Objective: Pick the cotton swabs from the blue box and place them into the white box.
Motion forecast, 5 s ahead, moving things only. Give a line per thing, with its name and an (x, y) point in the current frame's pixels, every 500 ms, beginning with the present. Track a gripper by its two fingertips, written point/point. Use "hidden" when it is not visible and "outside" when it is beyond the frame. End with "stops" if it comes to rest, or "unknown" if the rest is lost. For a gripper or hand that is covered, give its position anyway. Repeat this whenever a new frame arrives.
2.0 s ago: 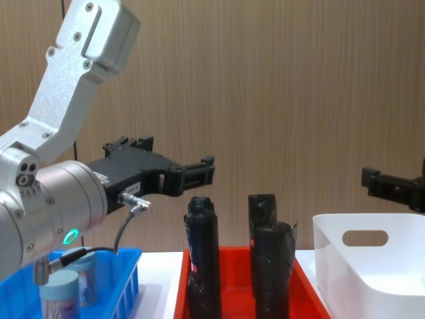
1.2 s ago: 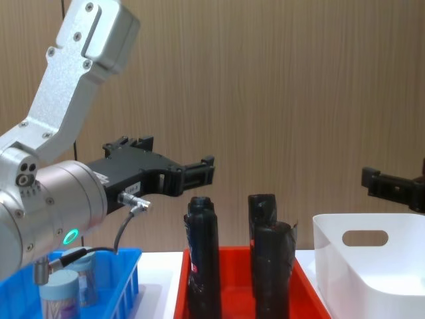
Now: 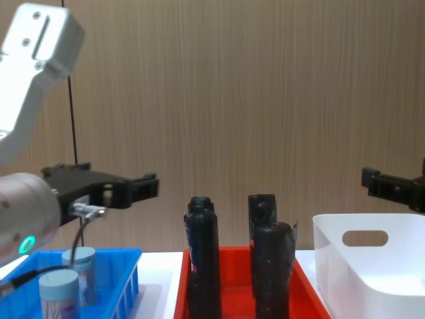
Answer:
cotton swab jar with blue lid: (60, 306) (60, 306) (60, 306) (60, 306) (60, 306) (60, 306) (60, 306) (62, 305) (67, 299) (73, 270) (78, 241)
left gripper: (85, 171)/(152, 185) (36, 207)/(107, 215) (1, 245)/(75, 249) (0, 262)/(70, 263) (2, 270)/(72, 272) (11, 276)/(76, 278) (24, 277)/(84, 278) (41, 280)/(94, 282) (63, 276)/(99, 279) (68, 249)/(101, 252) (73, 222)/(104, 225)

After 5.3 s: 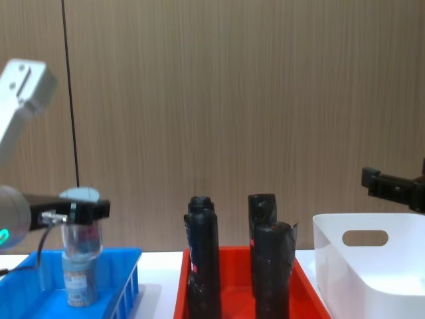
cotton swab jar with blue lid: (81, 224) (114, 209) (147, 194) (191, 191) (228, 193) (244, 194) (251, 194) stops
left gripper: (76, 205)/(105, 209) (110, 188)/(136, 191) (144, 171)/(168, 174) (186, 166)/(208, 168) (220, 166)/(243, 168) (235, 166)/(259, 169) (241, 166)/(266, 169) stops
right gripper: (367, 177)/(424, 167) (367, 177)/(424, 167) (367, 177)/(424, 167) (367, 177)/(424, 167) (367, 177)/(424, 167) (361, 181)/(419, 169) (352, 186)/(408, 172) (338, 199)/(387, 181) (328, 211)/(366, 189) (320, 210)/(350, 189) (299, 213)/(326, 192)

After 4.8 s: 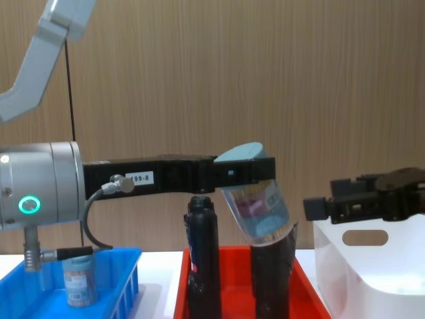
cotton swab jar with blue lid: (254, 194) (254, 194) (254, 194) (254, 194) (254, 194) (254, 194) (249, 196) (268, 195) (301, 193) (335, 190) (372, 201)
left gripper: (244, 165)/(269, 169) (244, 165)/(269, 169) (244, 165)/(269, 169) (244, 165)/(269, 169) (244, 165)/(269, 169) (244, 165)/(269, 169) (238, 165)/(271, 169) (233, 164)/(273, 170) (231, 163)/(274, 170) stops
right gripper: (309, 209)/(335, 189) (284, 217)/(311, 197) (271, 221)/(298, 200) (256, 222)/(284, 202) (245, 224)/(274, 203) (238, 223)/(258, 207) (236, 221)/(250, 208) (255, 219)/(271, 207) (289, 216)/(307, 204) (323, 213)/(343, 202) (359, 220)/(381, 211)

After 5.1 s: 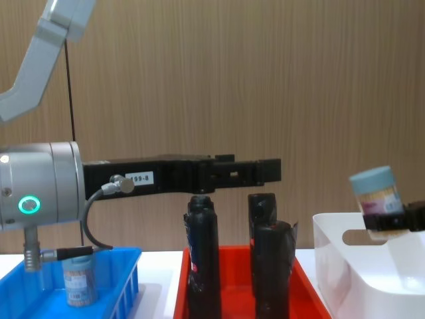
cotton swab jar with blue lid: (380, 203) (399, 287) (412, 295) (406, 306) stops
left gripper: (229, 163)/(275, 170) (229, 163)/(275, 170) (227, 164)/(274, 172) (215, 167)/(265, 180) (194, 165)/(247, 182) (173, 159)/(230, 180) (156, 149)/(215, 173) (148, 144)/(209, 169) stops
right gripper: (367, 222)/(389, 213) (380, 242)/(413, 232) (382, 249)/(420, 238) (373, 244)/(413, 230) (363, 228)/(410, 213) (360, 205)/(414, 191) (365, 183)/(423, 171) (367, 177)/(424, 167) (361, 184)/(418, 172) (347, 199)/(401, 185) (319, 222)/(369, 207)

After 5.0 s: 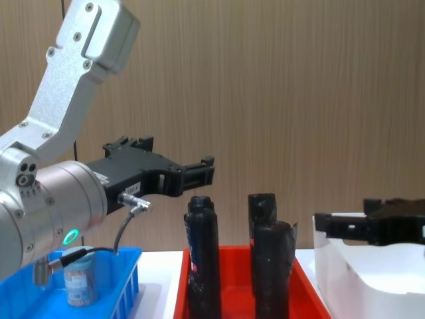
black garbage bag roll: (273, 282) (273, 282) (273, 282) (273, 282) (274, 280) (276, 278) (279, 271) (287, 245) (296, 219) (325, 202) (355, 185)
right gripper: (319, 222)/(369, 207) (292, 240)/(339, 223) (275, 250)/(322, 234) (258, 254)/(304, 239) (256, 251)/(295, 238) (256, 247)/(288, 236) (259, 238)/(284, 230) (269, 209)/(295, 201) (278, 179)/(305, 172) (307, 164)/(335, 158) (336, 149)/(365, 143)

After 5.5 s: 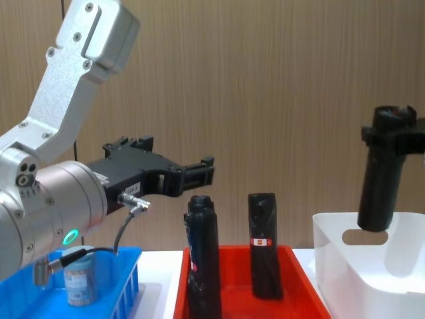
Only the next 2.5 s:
black garbage bag roll: (384, 168) (389, 213) (393, 258) (394, 284) stops
right gripper: (365, 134)/(395, 129) (367, 146)/(406, 138) (368, 157)/(416, 147) (369, 167)/(423, 156) (368, 174)/(424, 163) (367, 177)/(424, 166)

